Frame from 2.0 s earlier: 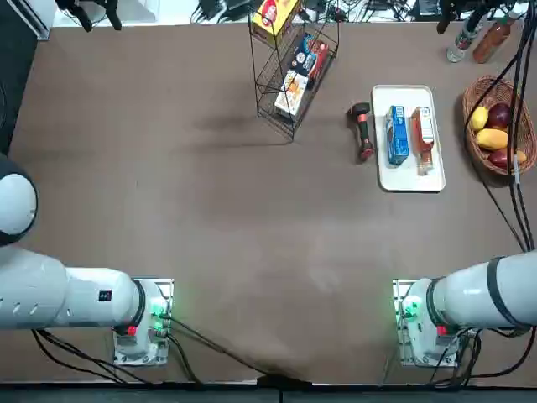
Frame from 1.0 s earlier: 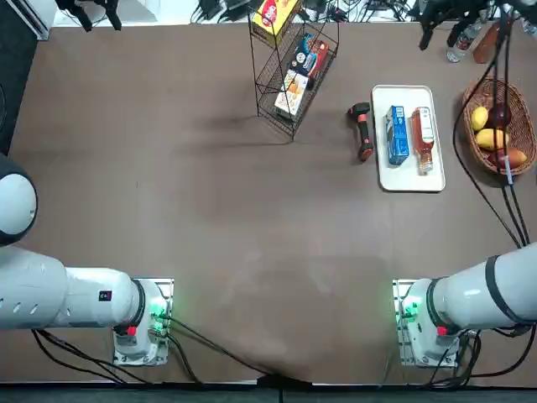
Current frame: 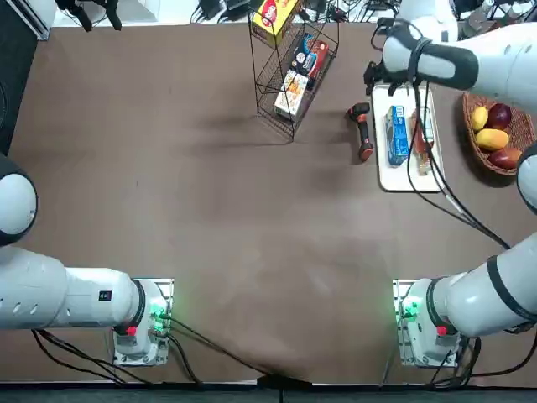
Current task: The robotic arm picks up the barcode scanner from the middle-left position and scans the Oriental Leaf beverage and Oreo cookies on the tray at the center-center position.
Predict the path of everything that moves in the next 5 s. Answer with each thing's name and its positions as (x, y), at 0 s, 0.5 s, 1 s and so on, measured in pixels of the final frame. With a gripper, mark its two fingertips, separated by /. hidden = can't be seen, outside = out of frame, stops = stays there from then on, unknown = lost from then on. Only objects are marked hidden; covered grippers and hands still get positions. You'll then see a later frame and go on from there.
black and red barcode scanner: (362, 130) (362, 130) (362, 130) (362, 130) (362, 130) (362, 130) (363, 130) (363, 129) (371, 110) (397, 89) (416, 83)
right gripper: (368, 94)/(390, 94) (361, 106)/(383, 105) (354, 117)/(375, 117) (352, 123)/(373, 123) (353, 127)/(373, 127) (354, 128)/(373, 128) (357, 130)/(370, 129) (358, 131)/(368, 130) (366, 111)/(376, 110) (391, 89)/(402, 89) (409, 84)/(421, 84)

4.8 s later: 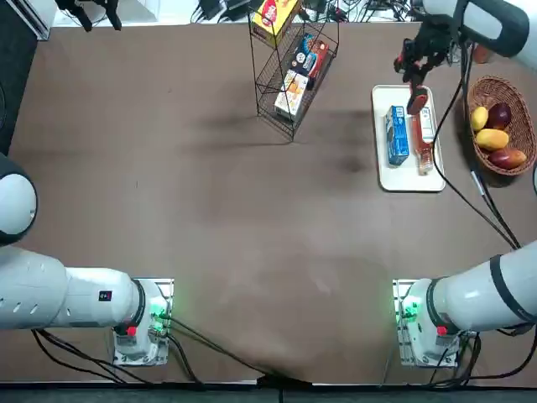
black and red barcode scanner: (414, 80) (419, 86) (416, 95) (411, 105) (411, 109) (420, 106) (436, 100) (439, 103) (441, 106) (441, 107) (426, 97)
right gripper: (407, 81)/(419, 81) (411, 88)/(423, 88) (409, 97)/(420, 97) (405, 105)/(416, 106) (404, 109)/(415, 110) (413, 106)/(424, 107) (429, 100)/(440, 102) (432, 103)/(442, 105) (435, 106)/(445, 108) (434, 108)/(444, 110) (420, 98)/(431, 98)

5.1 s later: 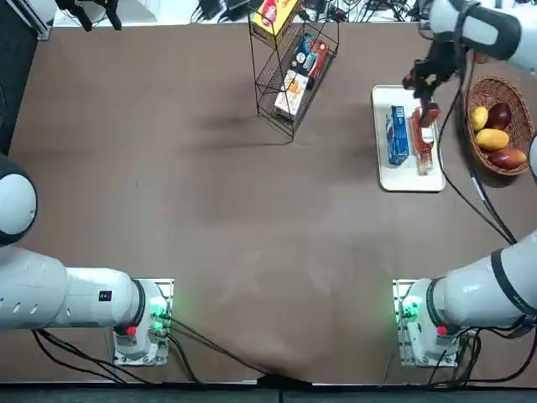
black and red barcode scanner: (423, 95) (383, 103) (368, 115) (361, 122) (360, 126) (358, 131) stops
right gripper: (417, 96)/(428, 96) (378, 103)/(388, 103) (362, 115)/(373, 115) (356, 121)/(367, 122) (354, 126)/(365, 127) (353, 130)/(364, 131) (356, 117)/(371, 118) (360, 100)/(381, 101) (381, 71)/(405, 72) (411, 45)/(437, 44) (431, 37)/(459, 35)

